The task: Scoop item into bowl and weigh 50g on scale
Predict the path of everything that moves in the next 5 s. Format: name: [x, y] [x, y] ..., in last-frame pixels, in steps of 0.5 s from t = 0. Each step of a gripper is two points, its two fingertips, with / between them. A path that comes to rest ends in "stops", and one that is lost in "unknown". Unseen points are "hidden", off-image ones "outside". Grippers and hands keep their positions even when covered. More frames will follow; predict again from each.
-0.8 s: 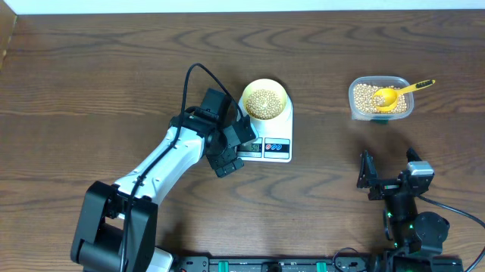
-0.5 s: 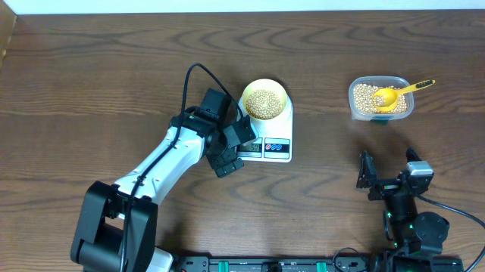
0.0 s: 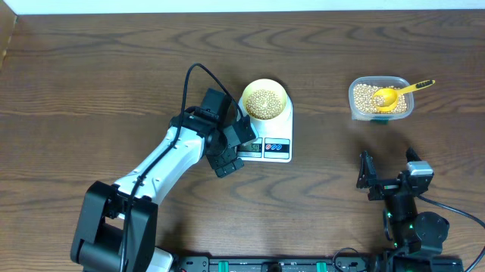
robot's left gripper: [222, 136]/[236, 166] [222, 136]/[236, 166] [222, 136]/[236, 166] [218, 145]/[231, 175] [191, 153]/[209, 185] [191, 172]/[210, 204] [189, 157]/[212, 185] [173, 153]/[206, 173] [167, 146]/[203, 162] [153, 148]/[193, 158] [153, 149]/[193, 158]

